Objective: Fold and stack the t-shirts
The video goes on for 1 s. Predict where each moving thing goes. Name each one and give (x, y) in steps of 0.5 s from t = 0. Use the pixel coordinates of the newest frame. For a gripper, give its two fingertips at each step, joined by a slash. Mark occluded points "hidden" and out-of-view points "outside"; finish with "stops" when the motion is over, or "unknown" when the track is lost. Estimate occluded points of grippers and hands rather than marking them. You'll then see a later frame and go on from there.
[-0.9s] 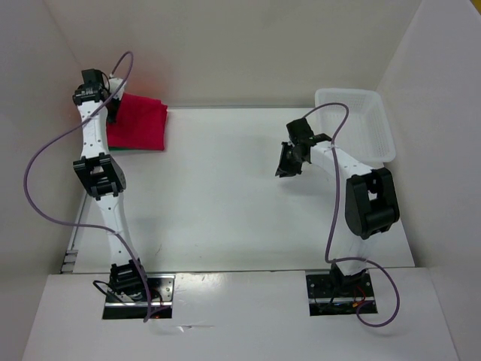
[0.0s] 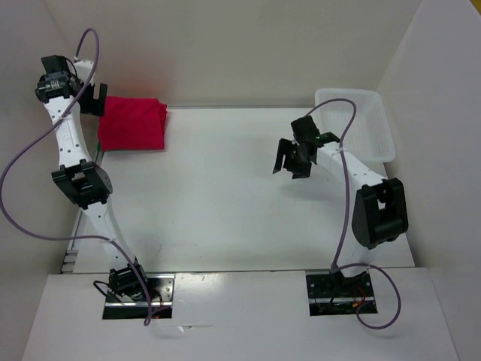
robot's left gripper: (79, 108)/(104, 113) (108, 140)/(133, 149) (130, 181)/(152, 192)
robot's right gripper: (275, 172)/(292, 177) (292, 171)/(317, 175) (296, 170)/(321, 174)

